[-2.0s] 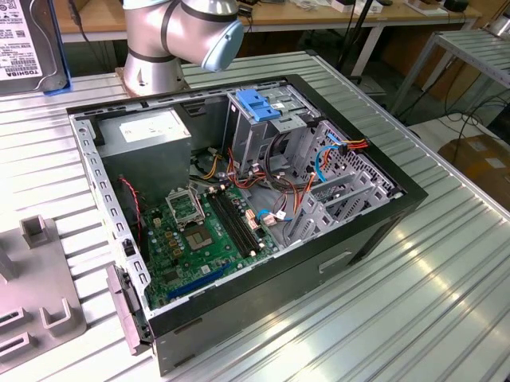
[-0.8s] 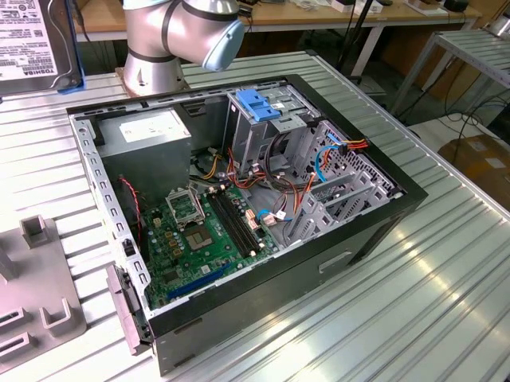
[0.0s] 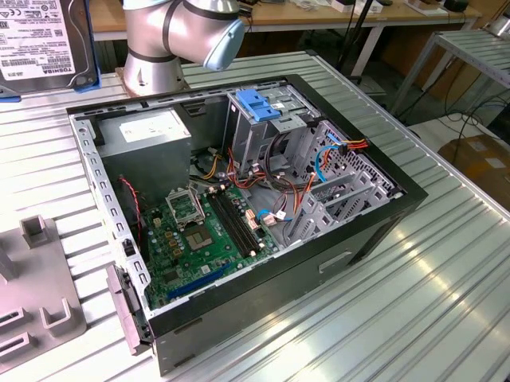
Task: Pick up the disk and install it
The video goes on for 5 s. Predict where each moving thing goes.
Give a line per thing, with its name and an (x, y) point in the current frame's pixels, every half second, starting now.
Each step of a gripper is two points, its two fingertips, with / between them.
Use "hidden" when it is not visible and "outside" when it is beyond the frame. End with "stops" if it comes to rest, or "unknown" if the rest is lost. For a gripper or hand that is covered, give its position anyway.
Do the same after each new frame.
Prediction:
hard disk in blue caddy: (33, 25) (40, 25) (48, 25) (56, 25) (63, 25) (71, 25) (79, 25) (95, 24) (106, 24) (113, 25) (123, 25)

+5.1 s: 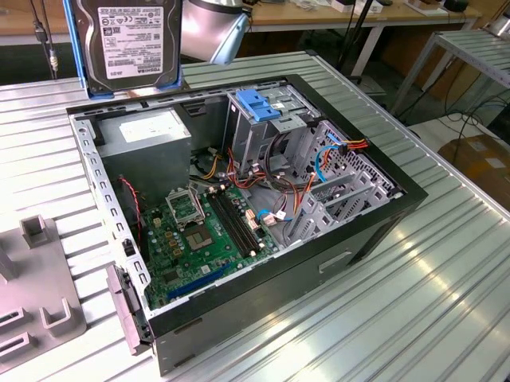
hard disk in blue caddy: (125, 25) (142, 25) (161, 24) (182, 22) (190, 21) (198, 21) (203, 21) (205, 20) (206, 20) stops

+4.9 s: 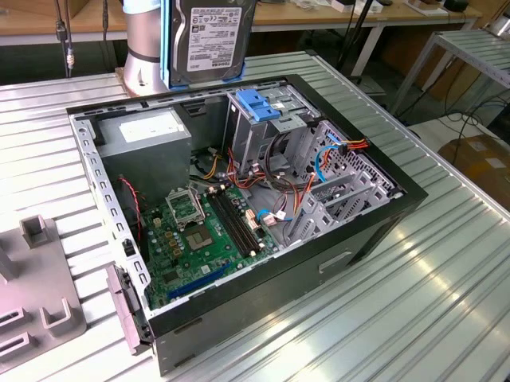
hard disk in blue caddy: (210, 19) (211, 19) (212, 19) (213, 18) (214, 18) (214, 18) (215, 19) (217, 21) (223, 27) (228, 33) (234, 39)
gripper: outside outside outside outside outside outside outside outside outside/(204, 3) outside/(210, 10) (204, 2)/(217, 16)

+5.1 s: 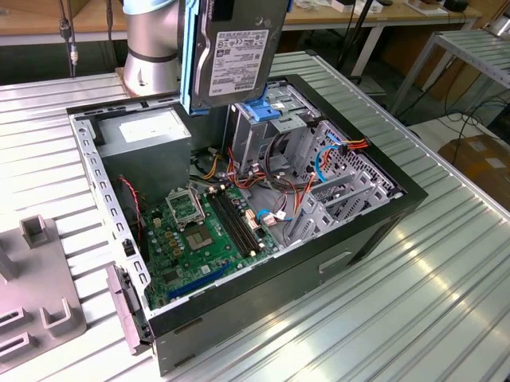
hard disk in blue caddy: (235, 40) (244, 49) (253, 55) (262, 58) (271, 59) (277, 61) (282, 66) (288, 74) (296, 83) (304, 89) (311, 94)
gripper: (205, 4)/(218, 17) (214, 14)/(228, 29) (223, 24)/(237, 39) (234, 26)/(248, 40) (244, 28)/(259, 42) (250, 31)/(265, 46) (255, 36)/(271, 51) (263, 43)/(279, 59) (271, 51)/(288, 68) (280, 59)/(298, 77) (288, 66)/(305, 84)

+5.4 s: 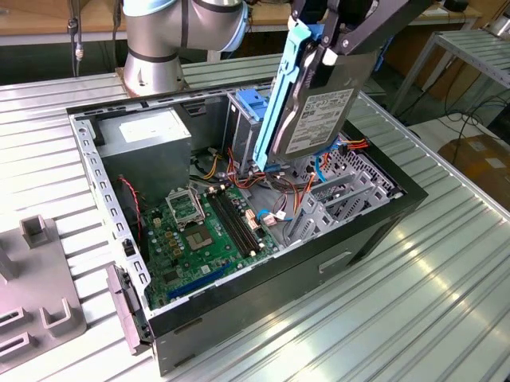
hard disk in blue caddy: (317, 97) (323, 97) (329, 97) (334, 97) (337, 99) (340, 102) (342, 104) (342, 104) (343, 105) (345, 107) (351, 109)
gripper: (298, 67)/(316, 85) (305, 67)/(323, 85) (313, 68)/(330, 85) (318, 68)/(336, 85) (321, 70)/(339, 86) (326, 74)/(344, 92) (327, 76)/(345, 93) (327, 76)/(345, 93) (327, 76)/(345, 93) (331, 78)/(349, 95) (339, 81)/(357, 98)

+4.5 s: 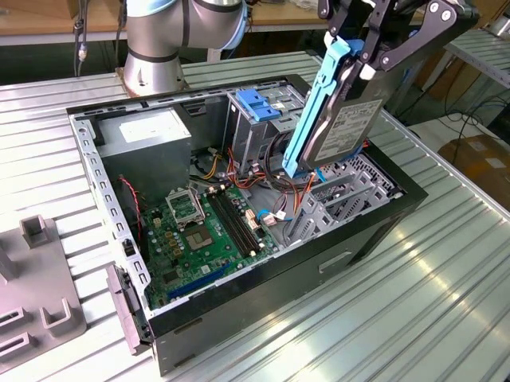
hard disk in blue caddy: (345, 107) (351, 109) (355, 110) (357, 111) (358, 112) (360, 112) (366, 114) (369, 116) (370, 118) (371, 120) (370, 123)
gripper: (331, 78)/(349, 95) (339, 81)/(357, 98) (344, 83)/(362, 100) (348, 85)/(366, 101) (349, 85)/(367, 102) (350, 85)/(367, 102) (358, 87)/(375, 102) (364, 91)/(381, 106) (364, 92)/(381, 108) (365, 94)/(381, 110) (365, 100)/(381, 115)

